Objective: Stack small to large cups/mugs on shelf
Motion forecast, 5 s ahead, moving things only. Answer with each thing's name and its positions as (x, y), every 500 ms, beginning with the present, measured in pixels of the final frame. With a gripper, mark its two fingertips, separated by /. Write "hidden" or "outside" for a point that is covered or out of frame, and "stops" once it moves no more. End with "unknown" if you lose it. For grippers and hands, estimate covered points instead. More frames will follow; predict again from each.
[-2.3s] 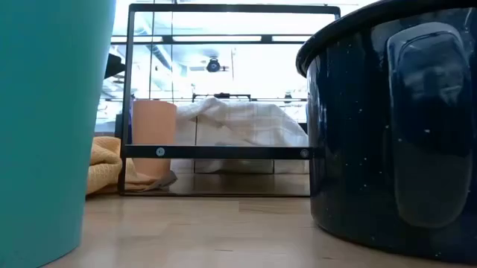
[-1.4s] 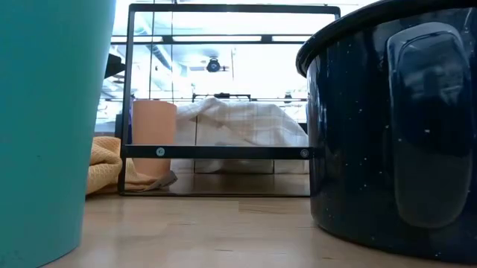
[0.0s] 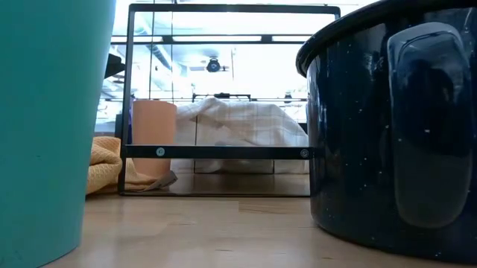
robot's left gripper: (123, 68)/(120, 62) (124, 68)/(120, 62) (124, 68)/(120, 62) (124, 67)/(120, 61) (121, 19)/(117, 13) outside outside outside outside outside (164, 30)/(164, 24)
robot's right gripper: (363, 84)/(360, 86) (363, 84)/(360, 86) (362, 85)/(360, 85) (362, 85)/(360, 85) (362, 85)/(360, 85) (361, 80)/(359, 81) (360, 53)/(358, 56) outside outside outside outside

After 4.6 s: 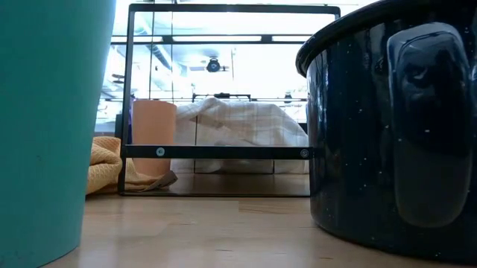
robot's left gripper: outside (162, 34)/(163, 28) (148, 51)/(149, 44) (154, 43)/(155, 34) (154, 42)/(155, 34) (141, 52)/(142, 45) (137, 66)/(140, 64) (149, 65)/(150, 63) (155, 62)/(155, 60) (154, 62)/(156, 60) (157, 61)/(159, 58)

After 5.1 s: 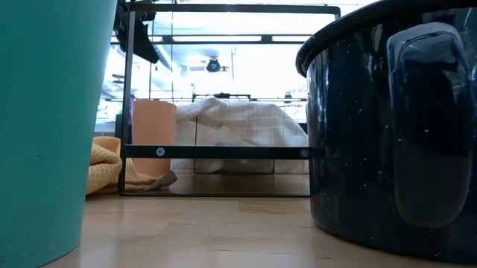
robot's left gripper: (157, 62)/(159, 59) (155, 64)/(157, 61) (151, 84)/(151, 81) (147, 95)/(148, 93) (144, 96)/(145, 95) (133, 106)/(134, 105) (135, 106)/(136, 105) (136, 106)/(138, 104) (136, 106)/(139, 104) (137, 106)/(140, 104) (137, 110)/(140, 108)

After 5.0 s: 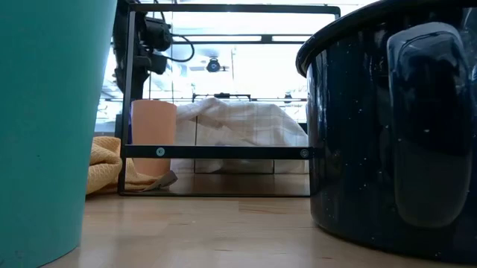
purple translucent tumbler: (144, 138) (144, 138) (144, 138) (144, 138) (144, 138) (139, 136) (139, 136) (143, 112) (155, 72) (159, 58) (201, 31)
robot's left gripper: (137, 110)/(140, 108) (138, 115)/(141, 113) (138, 115)/(140, 113) (138, 115)/(140, 113) (138, 115)/(139, 114) (139, 114)/(139, 114) (136, 114)/(136, 114) (149, 82)/(149, 82) (149, 49)/(150, 49) (154, 41)/(154, 41) (187, 19)/(187, 19)

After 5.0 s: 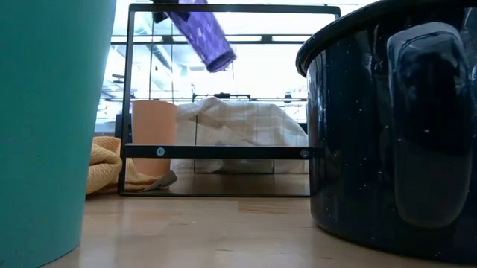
purple translucent tumbler: (201, 31) (210, 51) (221, 64) (211, 86) (207, 102) (217, 103) (218, 106) (213, 115) stops
robot's left gripper: (187, 19)/(187, 19) (198, 49)/(198, 49) (215, 43)/(215, 43) (201, 69)/(201, 69) (201, 84)/(201, 84) (208, 84)/(209, 84) (208, 87)/(208, 86) (207, 96)/(207, 96) stops

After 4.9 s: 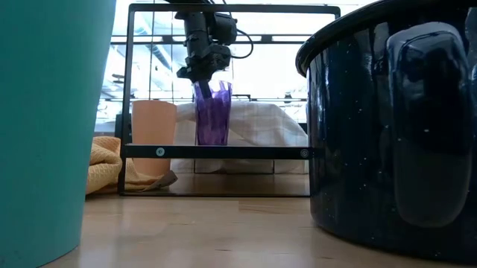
robot's left gripper: (205, 98)/(206, 97) (204, 98)/(207, 97) (203, 97)/(208, 94) (205, 67)/(212, 61) outside outside outside (193, 16)/(194, 8) (185, 6)/outside outside outside

